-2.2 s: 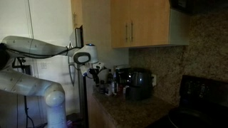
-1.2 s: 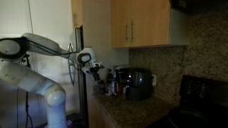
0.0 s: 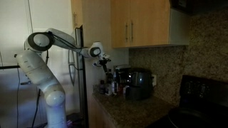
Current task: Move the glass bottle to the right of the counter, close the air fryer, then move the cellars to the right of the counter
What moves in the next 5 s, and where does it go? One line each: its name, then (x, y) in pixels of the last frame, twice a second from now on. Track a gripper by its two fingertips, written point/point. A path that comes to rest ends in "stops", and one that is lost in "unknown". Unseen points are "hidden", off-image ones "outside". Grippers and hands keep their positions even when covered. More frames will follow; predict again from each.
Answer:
clear glass bottle with white label: (114, 85) (114, 85) (114, 85) (114, 85) (115, 86) (118, 87) (121, 90) (127, 95) (133, 98) (136, 97) (142, 96)
gripper: (107, 75)/(106, 72) (110, 76)/(109, 73) (115, 76)/(114, 73) (116, 76)/(116, 74) (117, 76)/(117, 75) (120, 77)/(120, 77) (123, 80)/(124, 79) (130, 84)/(130, 83) (138, 87)/(140, 86) (139, 87)/(141, 86) (147, 86)/(148, 84)

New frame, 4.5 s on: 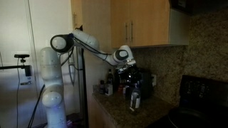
clear glass bottle with white label: (135, 97) (142, 96) (148, 94) (153, 93) (155, 93) (160, 93) (164, 94) (167, 94) (165, 96) (163, 98) (163, 99)
gripper: (139, 87)/(141, 86) (147, 86)/(148, 84) (148, 85)/(150, 84) (154, 84)/(155, 83) (157, 84)/(158, 83) (163, 85)/(164, 83) (166, 86)/(168, 84) (167, 85)/(169, 84) (163, 85)/(165, 84) (162, 87)/(164, 87) (165, 87)/(167, 86)

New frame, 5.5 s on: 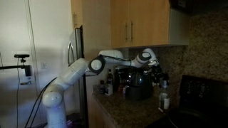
gripper: (162, 87)/(168, 85) (160, 84)/(168, 81) (160, 83)/(166, 79) (147, 85)/(153, 83) (134, 87)/(139, 87) (124, 94)/(129, 94) (123, 99)/(128, 99) (124, 99)/(129, 97) (124, 98)/(129, 96) (127, 98)/(131, 95) (126, 97)/(130, 94)

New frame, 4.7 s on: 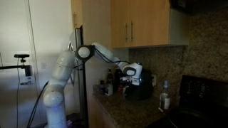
gripper: (126, 97)/(131, 95) (126, 97)/(130, 94) (126, 97)/(130, 94) (123, 95)/(126, 92) (125, 97)/(129, 92) (131, 97)/(135, 93) (122, 86)/(124, 83) (116, 81)/(117, 78) (108, 79)/(106, 77) (106, 78)/(104, 76) (103, 78)/(100, 76)

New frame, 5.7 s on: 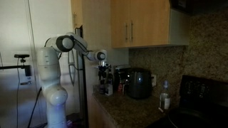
square salt cellar with dark lid: (109, 89) (109, 89) (109, 89) (109, 89) (109, 89) (109, 89) (111, 91) (115, 95) (124, 98) (134, 101) (143, 103)
gripper: (104, 81)/(100, 80) (106, 81)/(103, 79) (107, 83)/(105, 81) (110, 84)/(108, 81) (110, 85)/(109, 83) (111, 85)/(109, 84) (112, 86)/(112, 85) (115, 90)/(116, 89) (122, 93)/(125, 91) (132, 94)/(135, 92) (143, 98)/(147, 96)

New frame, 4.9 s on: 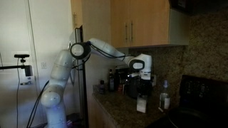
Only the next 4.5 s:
square salt cellar with dark lid: (142, 103) (149, 106) (156, 110) stops
gripper: (141, 97)/(145, 95) (148, 101)/(153, 99) (153, 104)/(159, 103) (153, 104)/(161, 103) (149, 93)/(158, 89) (127, 87)/(134, 83) (118, 85)/(124, 81) (110, 81)/(115, 78) (102, 79)/(104, 76) (100, 78)/(101, 75)

